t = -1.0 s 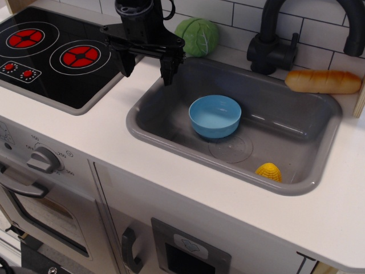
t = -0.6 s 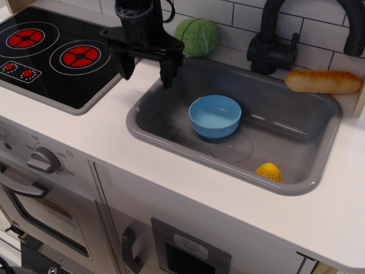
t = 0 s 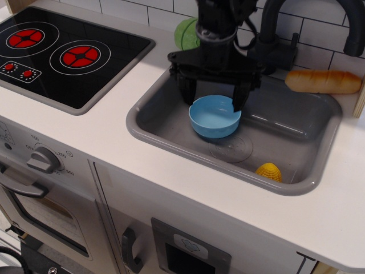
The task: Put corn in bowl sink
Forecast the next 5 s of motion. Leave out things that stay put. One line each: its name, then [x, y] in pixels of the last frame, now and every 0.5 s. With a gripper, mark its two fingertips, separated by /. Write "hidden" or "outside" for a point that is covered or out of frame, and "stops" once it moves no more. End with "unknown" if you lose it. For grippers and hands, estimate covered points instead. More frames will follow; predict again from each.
yellow toy corn: [268, 177] [268, 177] [268, 177] [267, 177] [266, 176] [261, 168] [256, 135] [233, 112] [220, 98] [220, 115] [220, 115]
black robot gripper: [189, 104]/[237, 111] [235, 134]/[286, 141] [241, 154]/[290, 161] [239, 167]/[287, 176] [237, 178]/[283, 187] [243, 172]/[278, 178] [239, 140]/[274, 141] [217, 118]/[250, 118] [204, 105]/[236, 105] [198, 105]/[240, 104] [194, 96]/[239, 95]

